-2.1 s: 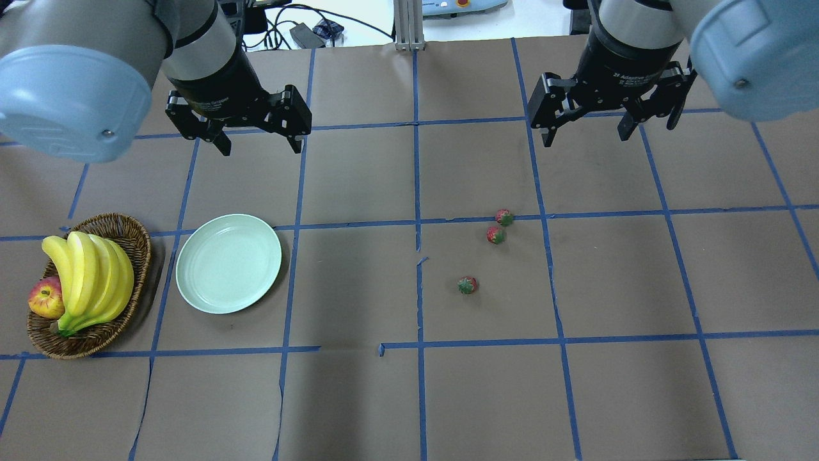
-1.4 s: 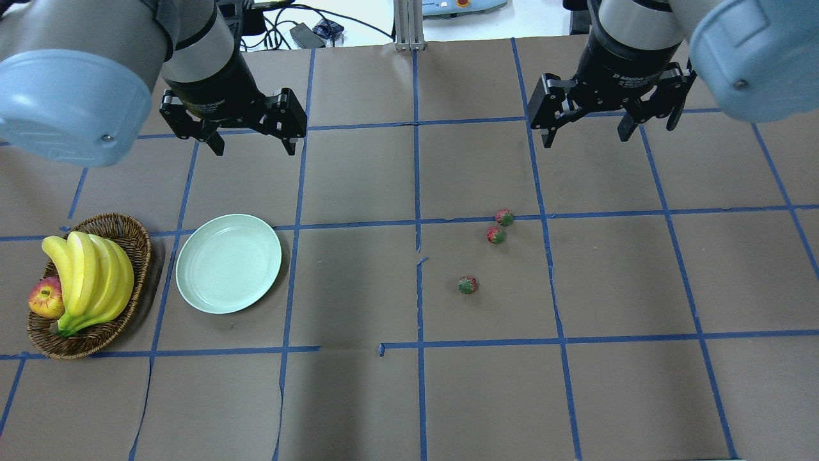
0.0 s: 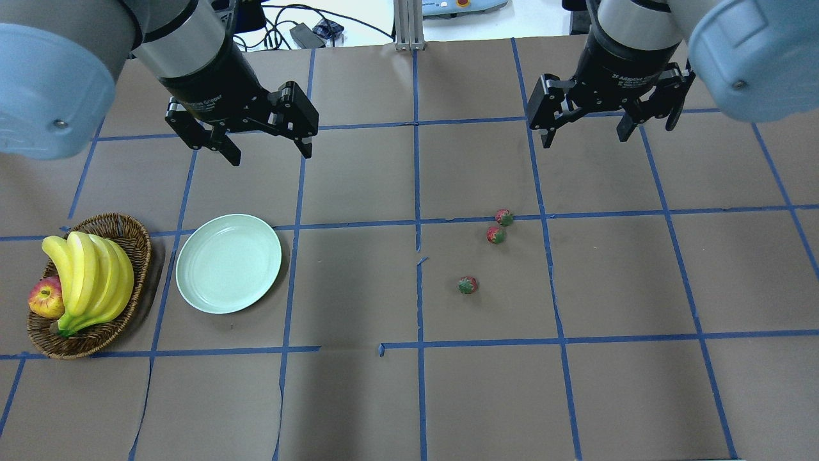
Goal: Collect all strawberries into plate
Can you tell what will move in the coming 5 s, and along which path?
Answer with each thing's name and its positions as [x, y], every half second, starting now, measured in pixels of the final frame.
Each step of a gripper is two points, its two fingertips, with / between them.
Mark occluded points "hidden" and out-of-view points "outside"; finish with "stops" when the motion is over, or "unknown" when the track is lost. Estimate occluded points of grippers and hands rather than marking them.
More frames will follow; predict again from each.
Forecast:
red strawberry: [504, 218] [504, 218] [504, 218] [504, 218] [504, 218] [504, 218] [504, 218] [506, 218] [479, 214] [428, 208] [399, 257]
robot's right gripper: [548, 142]/[618, 136] [548, 143]/[618, 138] [546, 147]/[615, 141] [527, 166]/[588, 160] [500, 213]/[550, 207] [490, 208]/[536, 216] [493, 211]/[533, 225] [501, 219]/[522, 227] [494, 194]/[509, 200] [422, 204]/[438, 209] [391, 259]/[408, 263]

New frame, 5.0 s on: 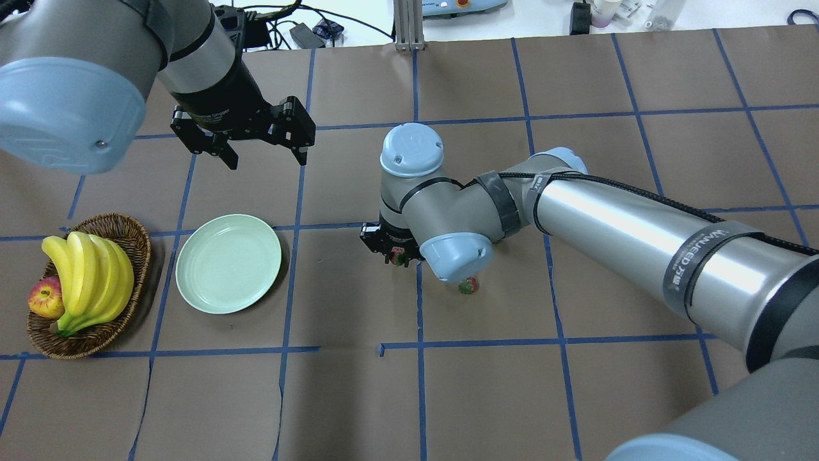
red strawberry: hidden hidden hidden hidden [496, 228] [452, 213] [379, 241] [364, 264] [360, 271] stops
robot's right gripper: [392, 258]/[408, 261] [383, 248]/[422, 253] [448, 214]/[494, 218] [480, 227]/[525, 228] [491, 232]/[514, 233] [450, 202]/[466, 205] [362, 250]/[379, 254] [352, 277]/[368, 280] [352, 254]/[396, 262] [432, 272]/[480, 273] [450, 281]/[493, 282]

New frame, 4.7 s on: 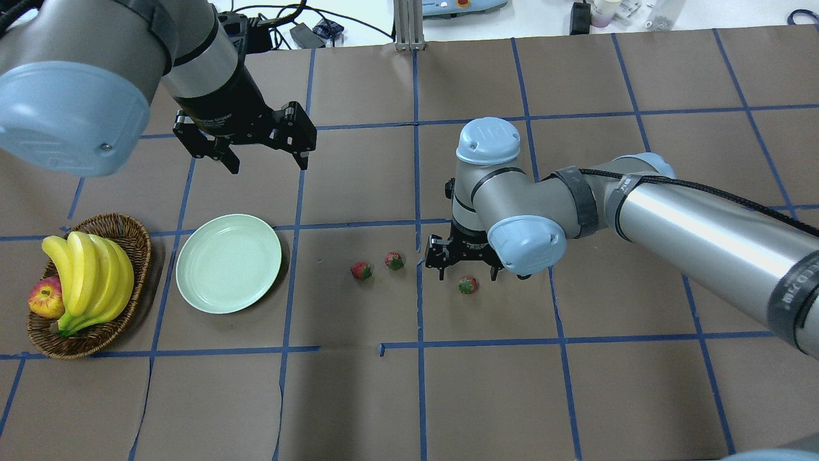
red strawberry: [468, 284] [468, 284] [443, 277] [402, 264] [357, 264] [332, 271] [326, 278] [319, 285] [315, 291] stops
robot's left gripper: [240, 169]/[303, 164] [241, 169]/[304, 164] [240, 169]/[303, 164] [238, 167]/[301, 162] [235, 167]/[299, 161] [235, 167]/[299, 162] [235, 167]/[299, 162] [234, 167]/[298, 162] [233, 167]/[297, 161] [235, 169]/[299, 163] [246, 189]/[306, 184]
robot's right gripper: [444, 276]/[492, 277] [454, 284]/[488, 284] [461, 277]/[477, 278] [400, 261]/[416, 264] [344, 258]/[360, 262] [328, 268]/[344, 271] [313, 262]/[355, 272] [381, 241]/[429, 246] [522, 185]/[576, 183] [590, 131]/[656, 122] [608, 124]/[678, 112]

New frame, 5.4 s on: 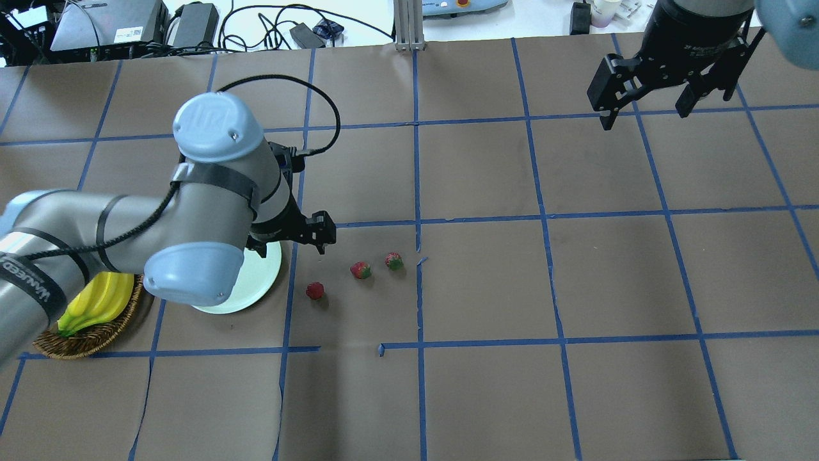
red strawberry: [361, 270] [361, 270] [361, 270] [361, 270] [361, 270] [361, 270] [361, 270] [361, 270] [361, 270] [359, 269] [338, 260]
red strawberry: [315, 291] [315, 291] [315, 291] [312, 289] [270, 263] [254, 265] [248, 277] [244, 290] stops
robot's left gripper: [266, 249]/[320, 245] [287, 282]/[332, 279] [294, 289]/[334, 289] [306, 290]/[322, 290] [269, 264]/[286, 265] [243, 266]/[260, 267] [237, 260]/[272, 262] [288, 251]/[336, 248] [338, 265]/[380, 260] [347, 272]/[374, 270] [338, 267]/[356, 266]

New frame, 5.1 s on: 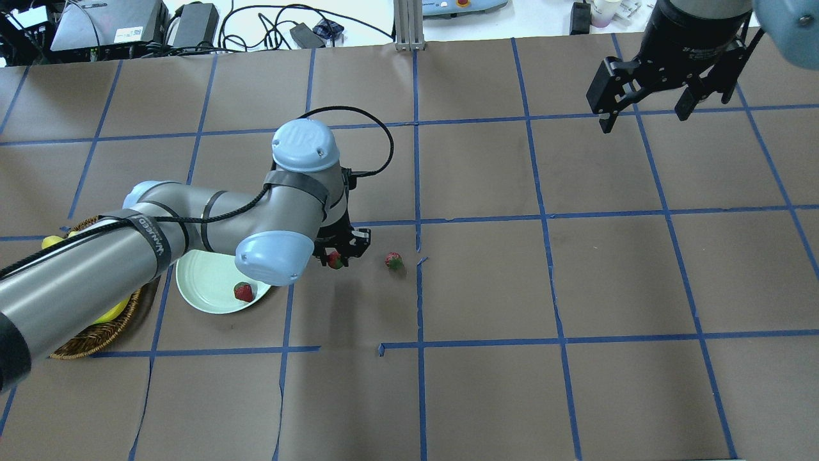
red strawberry: [394, 261] [394, 261] [394, 261] [394, 261] [394, 261] [394, 261] [393, 260] [345, 249] [284, 254] [232, 276] [227, 296]
red strawberry: [334, 259] [249, 254] [228, 265] hidden hidden hidden hidden hidden hidden hidden [229, 233]
robot's left gripper: [327, 262]/[346, 262] [241, 256]/[260, 257] [212, 263]/[237, 264] [247, 248]/[296, 247] [339, 249]/[385, 239] [369, 263]/[410, 254] [383, 260]/[403, 257] [351, 247]/[367, 246] [260, 251]/[276, 252] [216, 259]/[238, 263] [192, 212]/[241, 219]

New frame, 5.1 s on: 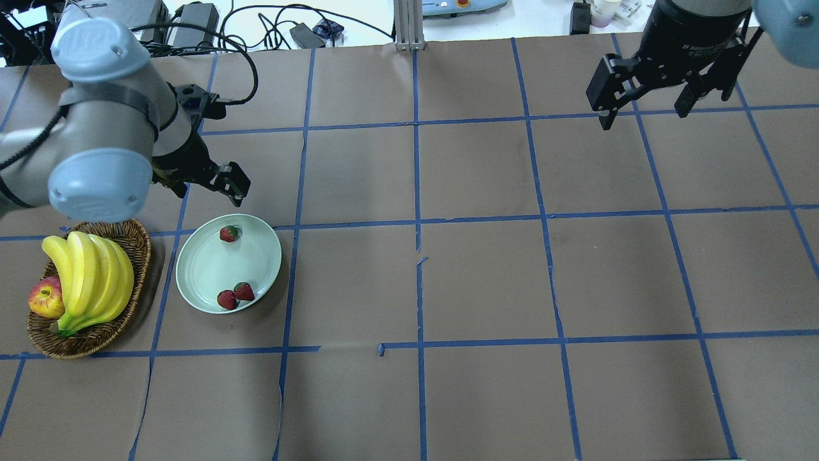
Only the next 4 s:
robot's left gripper: [188, 198]/[239, 205] [201, 136]/[262, 143] [195, 111]/[261, 114] [194, 106]/[260, 107] [196, 115]/[263, 115] [198, 126]/[264, 126] [196, 135]/[263, 133] stops
robot's right gripper: [607, 124]/[677, 113] [605, 122]/[675, 111] [594, 115]/[665, 112] [574, 114]/[646, 114] [576, 123]/[652, 115] [576, 132]/[652, 123] [548, 142]/[622, 132] [528, 139]/[599, 134] [537, 130]/[609, 126]

